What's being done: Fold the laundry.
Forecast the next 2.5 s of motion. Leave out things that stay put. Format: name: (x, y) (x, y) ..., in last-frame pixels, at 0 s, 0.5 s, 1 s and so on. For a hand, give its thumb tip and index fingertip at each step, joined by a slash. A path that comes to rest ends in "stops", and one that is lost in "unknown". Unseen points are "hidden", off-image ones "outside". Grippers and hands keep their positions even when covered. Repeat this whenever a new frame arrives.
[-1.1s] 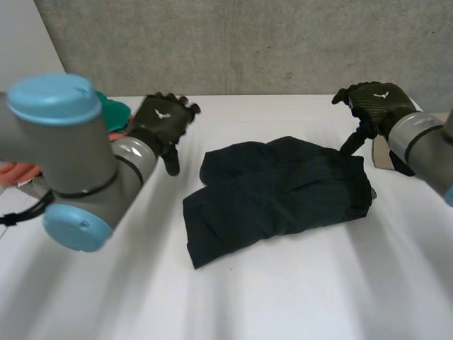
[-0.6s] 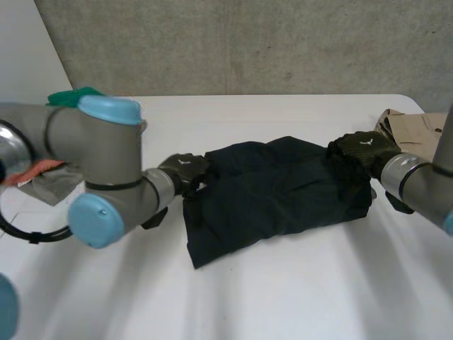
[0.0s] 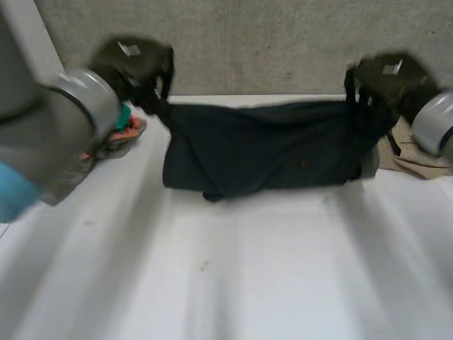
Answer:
dark navy shorts: (273, 147) (295, 155) (288, 179) (285, 169) (255, 162) (221, 176)
left robot hand: (161, 111)/(164, 99) (145, 127)/(152, 100) (198, 259)/(210, 196) (217, 223)/(226, 199) (137, 133)/(146, 120) (134, 125)/(142, 113)
right robot hand: (358, 123)/(351, 107) (336, 92)/(325, 76) (304, 123)/(292, 108) (303, 109)/(292, 92) (327, 121)/(317, 105) (301, 135)/(292, 121)

